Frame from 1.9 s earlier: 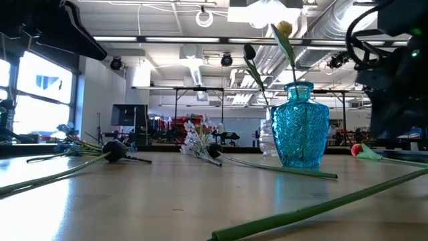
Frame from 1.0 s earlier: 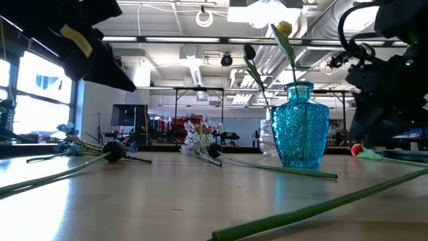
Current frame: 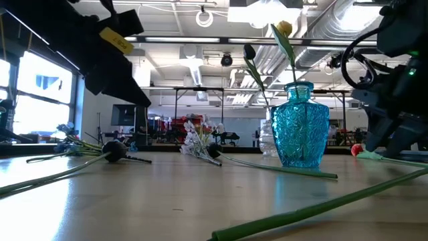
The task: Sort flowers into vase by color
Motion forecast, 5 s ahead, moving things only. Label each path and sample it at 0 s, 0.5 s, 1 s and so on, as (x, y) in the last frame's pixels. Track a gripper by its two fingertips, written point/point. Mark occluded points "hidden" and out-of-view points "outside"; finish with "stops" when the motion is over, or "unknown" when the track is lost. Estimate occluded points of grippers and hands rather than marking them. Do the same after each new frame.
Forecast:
blue flower sprig: (96, 146) (96, 146) (96, 146) (96, 146) (96, 146) (96, 146) (96, 146) (102, 146) (113, 147) (116, 147) (116, 147)
robot's left gripper: (148, 101)/(150, 103) (159, 111)/(167, 111) (177, 121)/(191, 120) (185, 141)/(199, 140) (178, 149)/(192, 151) (157, 126)/(169, 128) (79, 110)/(91, 114) (85, 135)/(92, 144) (117, 113)/(124, 121) (118, 138)/(131, 137) (147, 147)/(160, 143)
robot's right gripper: (369, 151)/(389, 155) (343, 138)/(359, 144) (338, 136)/(354, 143) (339, 148)/(355, 152) (338, 148)/(353, 152) (338, 148)/(353, 152) (335, 146)/(351, 151) (335, 147)/(350, 151) (334, 146)/(350, 151) (332, 144)/(347, 150) (330, 143)/(345, 148)

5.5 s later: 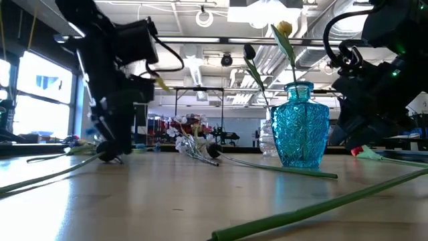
blue flower sprig: (116, 148) (118, 148) (120, 148) (122, 148) (139, 111) (157, 74) (161, 50) (165, 25) (169, 0) stops
white flower sprig: (192, 140) (192, 140) (192, 140) (192, 140) (197, 141) stops
black tulip: (66, 171) (65, 171) (65, 171) (64, 171) (49, 168) (35, 165) stops
robot's left gripper: (121, 152)/(127, 153) (96, 128)/(109, 130) (98, 143)/(115, 141) (103, 155)/(117, 156) (118, 145)/(118, 145) (141, 81)/(142, 81) outside outside outside outside outside
robot's right gripper: (331, 144)/(346, 149) (331, 143)/(345, 148) (334, 146)/(348, 151) (334, 146)/(348, 150) (331, 124)/(343, 132) (326, 44)/(331, 62) outside outside outside outside outside

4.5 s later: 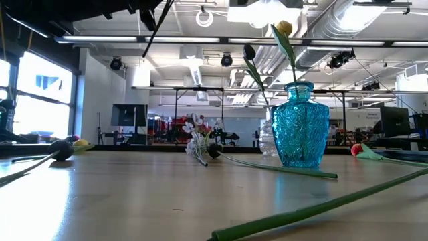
blue flower sprig: (169, 1) (170, 1) (171, 2) (173, 3) (178, 5) (190, 6) (227, 3) (276, 9) (276, 35) (273, 58) (272, 68)
robot's left gripper: outside outside outside outside outside (187, 2)/outside (161, 8)/outside (162, 24)/(161, 12) stops
robot's right gripper: outside outside outside outside outside outside outside (271, 1)/(271, 1) (273, 49)/(273, 49) (265, 69)/(265, 69) (269, 63)/(276, 67)

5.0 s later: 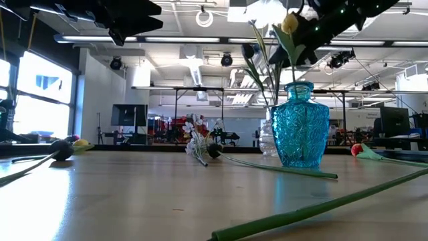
blue flower sprig: (272, 68) (272, 71) (272, 72) (272, 72) (272, 72) (272, 72) (272, 72) (270, 73) (268, 75) stops
red tulip: (383, 157) (383, 157) (383, 157) (383, 157) (383, 157) (383, 157) (383, 157) (383, 157) (383, 157) (382, 155) (377, 131)
robot's left gripper: (164, 24)/(162, 12) (163, 25)/(162, 14) (163, 25)/(162, 14) (163, 27)/(161, 16) (161, 25)/(159, 13) (161, 27)/(159, 16) (167, 43)/(166, 34) (168, 41)/(167, 32) (168, 40)/(167, 31) stops
robot's right gripper: (269, 63)/(276, 67) (274, 55)/(281, 61) (294, 29)/(300, 40) (304, 16)/(309, 29) (321, 44)/(325, 58) (386, 117)/(403, 117) (371, 136)/(393, 130) (363, 154)/(379, 147) (366, 163)/(378, 159) (375, 163)/(376, 163) (372, 133)/(372, 133)

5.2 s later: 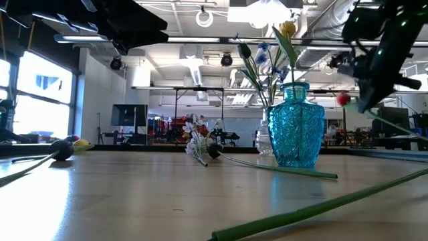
red tulip: (374, 116) (341, 48) (322, 5) (300, 21) (295, 40) (288, 53) (282, 61) stops
black tulip: (341, 202) (341, 202) (341, 202) (341, 202) (341, 202) (341, 202) (341, 202) (341, 202) (347, 203) (355, 205) (390, 186)
robot's left gripper: (169, 37)/(168, 27) (169, 37)/(168, 27) (169, 37)/(168, 27) (169, 37)/(168, 27) (169, 37)/(168, 27) (169, 38)/(168, 27) (169, 38)/(168, 27) (169, 37)/(168, 28) (168, 48)/(165, 43) (173, 64)/(169, 60) (177, 59)/(172, 53)
robot's right gripper: (362, 112)/(362, 112) (326, 22)/(326, 22) outside outside outside outside outside (371, 5)/(373, 30) outside outside (419, 179)/outside

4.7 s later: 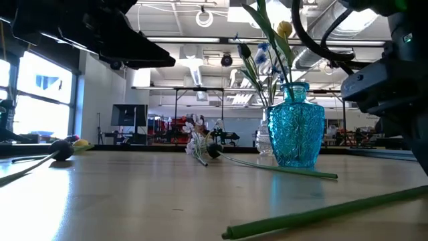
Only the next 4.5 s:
black tulip: (358, 206) (411, 174) (422, 168) (420, 168) (405, 159) (355, 84) (339, 56) (297, 21) (278, 40) (276, 56)
robot's left gripper: (175, 63)/(170, 59) (179, 54)/(174, 48) (179, 55)/(174, 47) (179, 54)/(174, 47) (179, 54)/(174, 46) (180, 49)/(176, 40) (182, 45)/(178, 34) (185, 38)/(183, 25) stops
robot's right gripper: outside (403, 166)/(423, 163) (395, 164)/(421, 164) (402, 184)/outside (415, 169)/(416, 169) (330, 57)/(330, 57) (335, 23)/(335, 23) (304, 5)/(304, 5) (278, 11)/(278, 11) (275, 26)/(276, 26)

